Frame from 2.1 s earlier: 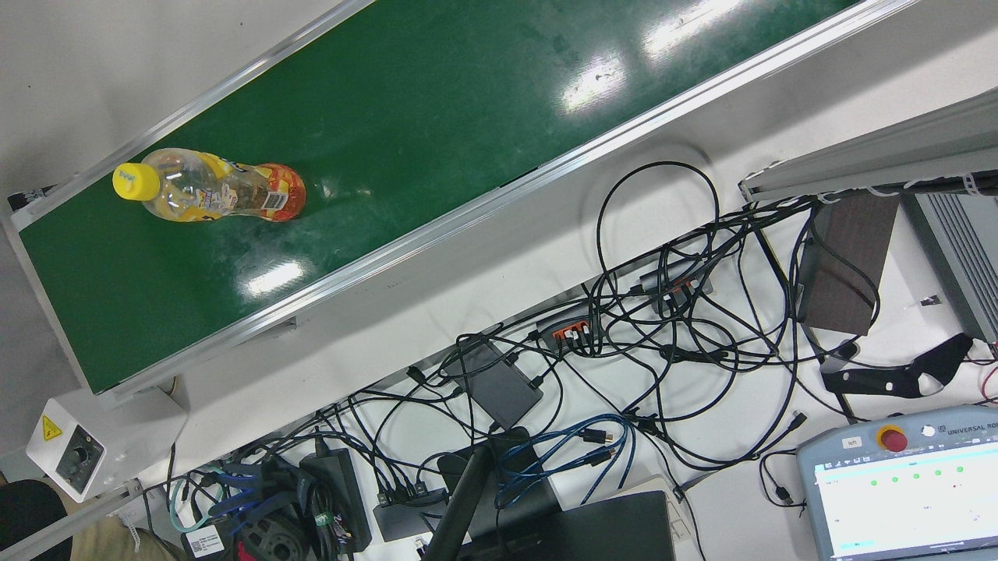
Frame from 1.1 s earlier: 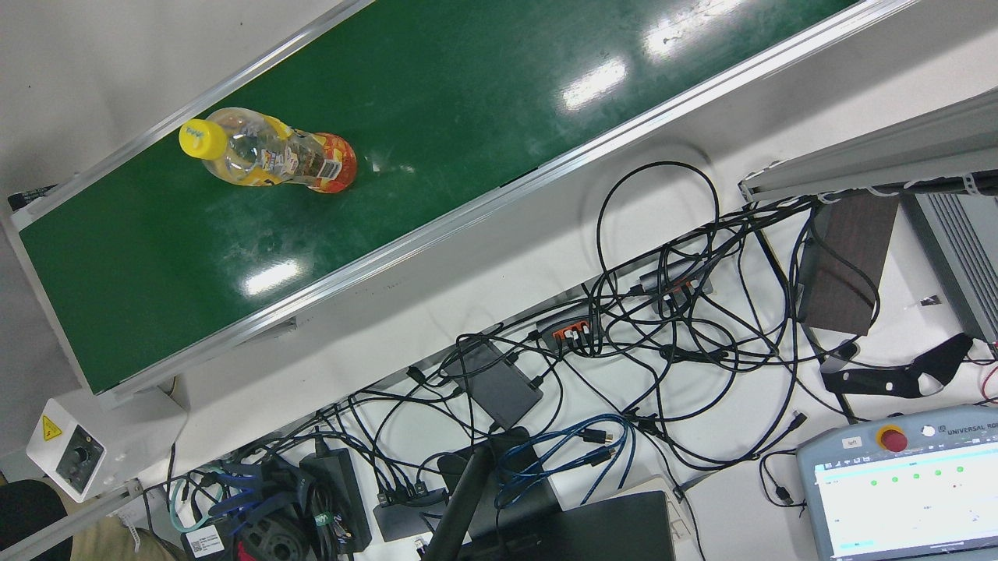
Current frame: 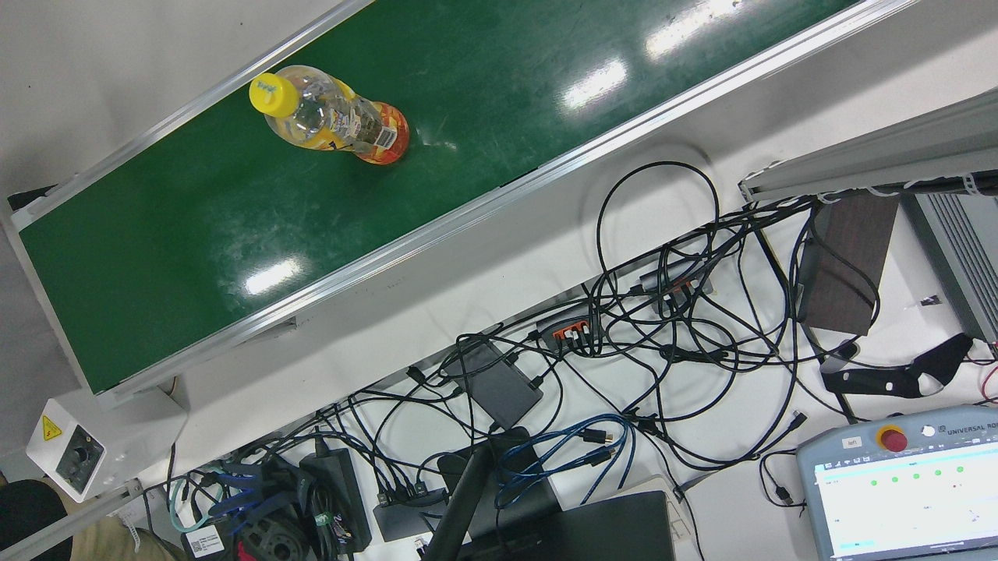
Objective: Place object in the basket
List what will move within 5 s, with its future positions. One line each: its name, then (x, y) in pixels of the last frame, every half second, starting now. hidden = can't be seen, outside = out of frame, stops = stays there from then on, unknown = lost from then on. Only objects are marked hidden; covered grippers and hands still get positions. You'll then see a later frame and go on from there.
plastic bottle with yellow cap: (331, 115) (390, 81) (448, 47) (485, 29) (524, 12) (578, 6) (608, 3) hidden hidden hidden hidden

